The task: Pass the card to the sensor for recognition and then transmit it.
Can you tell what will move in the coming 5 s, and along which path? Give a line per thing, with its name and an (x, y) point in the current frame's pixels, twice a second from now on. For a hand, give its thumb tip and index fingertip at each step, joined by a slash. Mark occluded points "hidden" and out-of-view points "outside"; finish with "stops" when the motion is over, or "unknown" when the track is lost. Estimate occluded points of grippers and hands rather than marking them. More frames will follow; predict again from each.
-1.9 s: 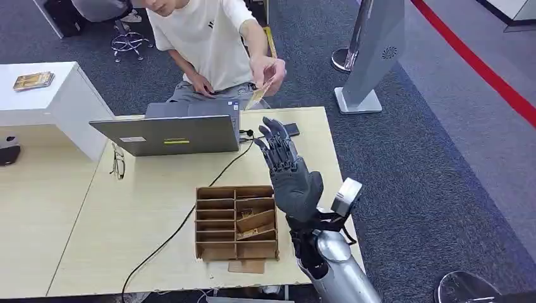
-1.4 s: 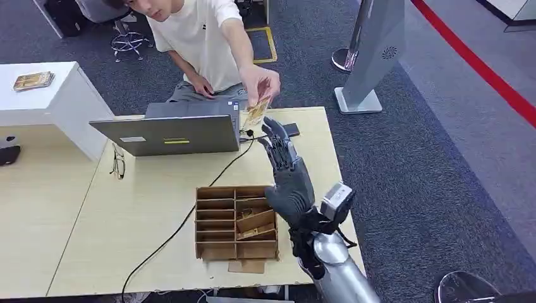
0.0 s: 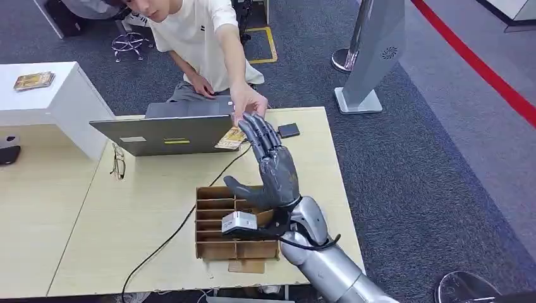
yellow printed card: (232, 138) (229, 145) (234, 148) (245, 149) (257, 149) (272, 156) (291, 173) (301, 184) (306, 195) (305, 204) (304, 214)
robot hand: (226, 178)/(240, 122) (228, 172)/(234, 120) (235, 162)/(230, 147) (245, 156)/(241, 143) (254, 151)/(252, 139) (269, 153)/(268, 142) (292, 167)/(293, 157) (303, 177)/(304, 168) (307, 188)/(307, 178) (305, 198)/(306, 188) (303, 207)/(304, 198)
human hand on the left: (211, 89)/(211, 98) (211, 89)/(211, 98) (210, 89)/(210, 98) (183, 93)/(180, 103) (155, 98)/(150, 108) (151, 95)/(145, 106) (181, 82)/(178, 91) (193, 77)/(192, 85) stops
human hand on the right: (237, 123)/(246, 124) (234, 130)/(245, 127) (237, 134)/(247, 132) (239, 122)/(247, 123) (242, 111)/(248, 113) (242, 102)/(246, 106) (240, 97)/(242, 104) stops

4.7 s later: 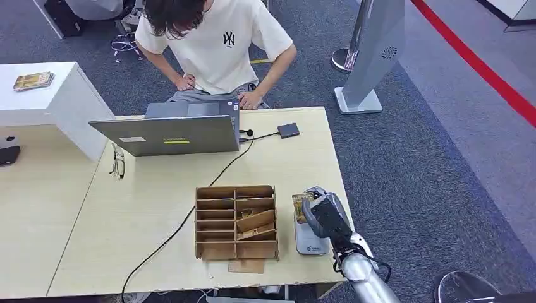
yellow printed card: (305, 208) (303, 218) (303, 215) (303, 212) (304, 208) (305, 206) (306, 212) (307, 223) (306, 226) stops
robot hand: (305, 202)/(306, 193) (302, 211)/(303, 202) (302, 208)/(303, 198) (301, 206)/(302, 196) (303, 202)/(304, 193) (304, 199)/(305, 190) (305, 204)/(306, 196) (307, 214)/(307, 206) (306, 218)/(305, 209) stops
human hand on the right: (240, 96)/(241, 104) (239, 96)/(241, 104) (240, 97)/(241, 105) (240, 98)/(241, 105) (239, 97)/(241, 105) (239, 97)/(241, 105) (235, 93)/(238, 101) (229, 87)/(233, 94) (243, 97)/(249, 105) (254, 106)/(262, 115) (253, 106)/(262, 116)

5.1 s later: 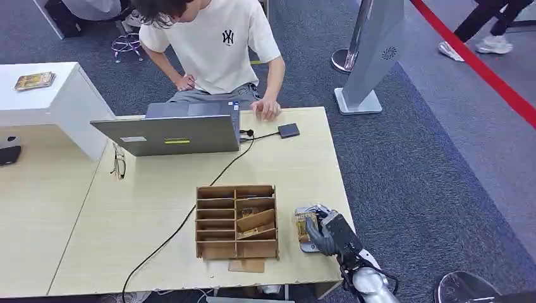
yellow printed card: (307, 227) (308, 225) (309, 223) (311, 220) (312, 218) stops
robot hand: (308, 221)/(308, 211) (309, 218)/(310, 208) (310, 215)/(312, 206) (311, 213)/(312, 204) (312, 211)/(312, 203) (312, 211)/(312, 203) stops
human hand on the right: (253, 106)/(262, 116) (253, 108)/(261, 118) (252, 109)/(260, 119) (251, 111)/(260, 121) (249, 113)/(259, 123) (250, 116)/(260, 126) stops

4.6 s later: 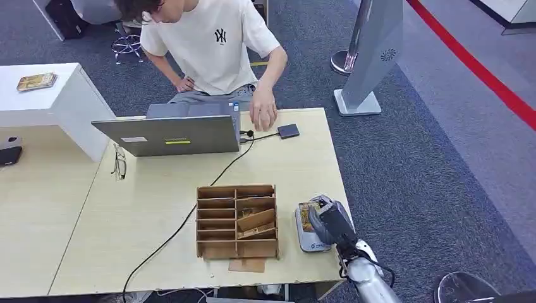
yellow printed card: (312, 217) (310, 214) (308, 212) (306, 209) (301, 205) (289, 201) (252, 188) (225, 176) (197, 170) (194, 160) (190, 154)
robot hand: (311, 209)/(312, 201) (311, 207)/(312, 198) (311, 204)/(312, 195) (311, 202)/(311, 192) (307, 196)/(306, 187) (296, 191)/(294, 182) (259, 177)/(255, 167) (228, 165)/(226, 155) (198, 160)/(195, 150) (194, 156)/(191, 145) (190, 155)/(187, 143)
human hand on the right: (252, 119)/(258, 129) (251, 119)/(257, 129) (251, 118)/(256, 129) (250, 118)/(255, 129) (250, 117)/(255, 128) (245, 108)/(250, 119) (233, 90)/(237, 98) (233, 97)/(238, 105) (207, 82)/(214, 91) (192, 112)/(182, 116) (181, 136)/(162, 142)

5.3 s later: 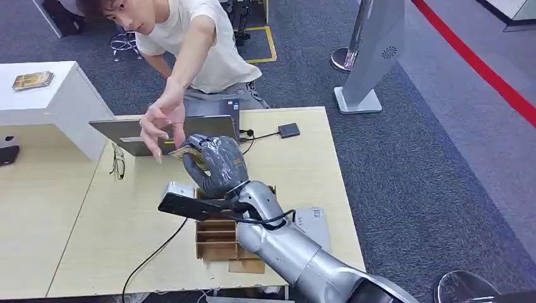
yellow printed card: (188, 154) (188, 151) (156, 87) (219, 89) hidden hidden hidden hidden hidden hidden hidden
robot hand: (187, 157)/(183, 146) (189, 155)/(185, 144) (184, 171)/(182, 122) (181, 176)/(192, 110) (202, 192)/(222, 127) (207, 214)/(217, 159) (207, 236)/(203, 194) (213, 219)/(215, 210) (228, 216)/(225, 204) (234, 210)/(229, 196) (234, 209)/(230, 195)
human hand on the left: outside outside (189, 79)/(188, 86) (190, 80)/(188, 87) (206, 90)/(207, 97) (207, 95)/(207, 101) (204, 99)/(202, 104) stops
human hand on the right: (179, 145)/(160, 158) (179, 144)/(172, 153) (160, 72)/(165, 85) (225, 82)/(228, 89) (227, 93)/(228, 99) (224, 96)/(225, 102) (225, 97)/(225, 103) (224, 97)/(224, 103) stops

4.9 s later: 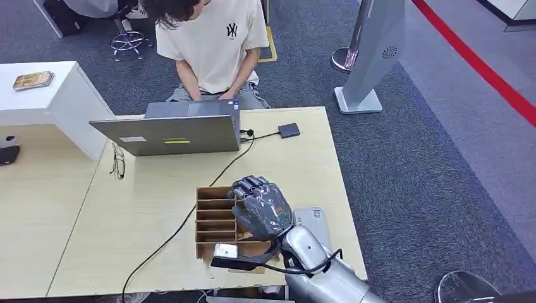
yellow printed card: hidden hidden (254, 199) (254, 199) (254, 199) (254, 199) (255, 198) (258, 197) (261, 186) (266, 174) (265, 169)
robot hand: (234, 209)/(229, 195) (236, 206)/(232, 193) (240, 204)/(237, 192) (245, 205)/(241, 191) (250, 205)/(246, 191) (256, 203)/(254, 191) (260, 202)/(259, 190) (263, 200)/(260, 191) (269, 188)/(269, 179) (276, 177)/(278, 167) (275, 172)/(276, 162)

